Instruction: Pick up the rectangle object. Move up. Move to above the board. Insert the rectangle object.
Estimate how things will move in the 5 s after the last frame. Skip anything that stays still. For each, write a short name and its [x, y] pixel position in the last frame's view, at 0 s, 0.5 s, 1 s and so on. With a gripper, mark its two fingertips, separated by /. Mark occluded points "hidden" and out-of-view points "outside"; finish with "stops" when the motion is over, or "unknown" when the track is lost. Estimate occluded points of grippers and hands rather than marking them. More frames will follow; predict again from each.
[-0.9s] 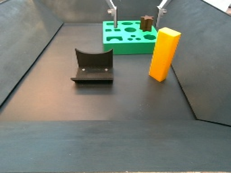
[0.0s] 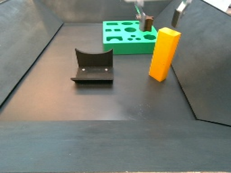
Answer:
orange rectangular block: [164, 54] [164, 54] [162, 55] [163, 53] [167, 46] [178, 32] [182, 14] [163, 2] [139, 0] hidden hidden
gripper: [143, 29]/[171, 27] [149, 47]/[172, 42] [156, 44]/[166, 42] [156, 43]/[167, 41] [160, 34]/[171, 32] [169, 18]/[180, 16] outside outside outside outside outside

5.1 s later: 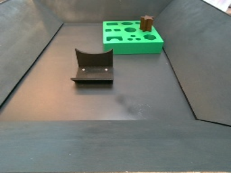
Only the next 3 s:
orange rectangular block: hidden [122, 1] [122, 1] [121, 1] [118, 3] [113, 6] [110, 12]
gripper: outside outside outside outside outside outside outside/[111, 1]

